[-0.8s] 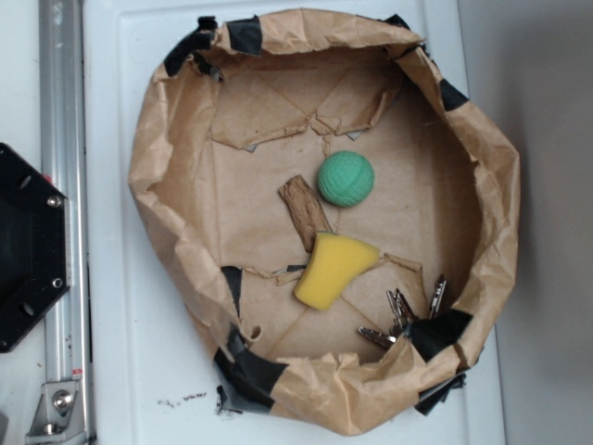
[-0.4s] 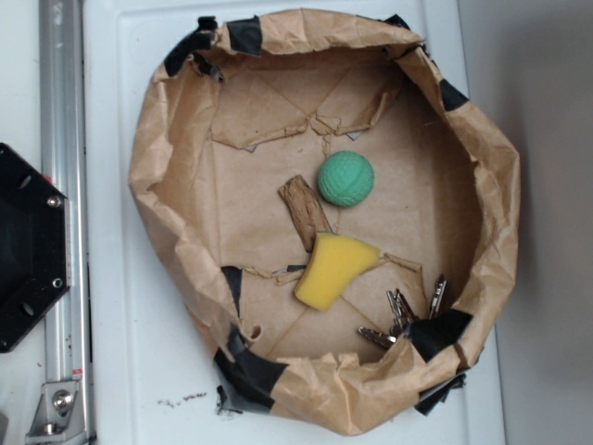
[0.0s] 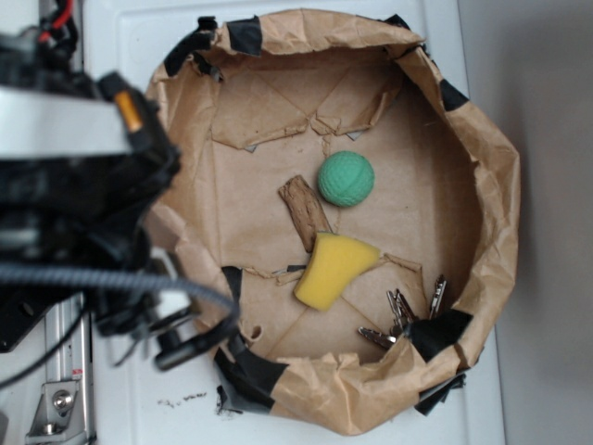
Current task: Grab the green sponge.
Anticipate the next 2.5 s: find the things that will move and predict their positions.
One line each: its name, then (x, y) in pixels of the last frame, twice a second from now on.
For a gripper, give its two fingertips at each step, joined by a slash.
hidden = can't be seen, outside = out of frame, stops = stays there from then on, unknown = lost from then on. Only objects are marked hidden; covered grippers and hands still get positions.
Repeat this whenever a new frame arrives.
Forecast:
black robot gripper: (153, 162)/(107, 241) (172, 155)/(126, 233) (284, 172)/(244, 241) (356, 227)/(315, 298) (352, 255)/(329, 287) (347, 234)/(324, 266)

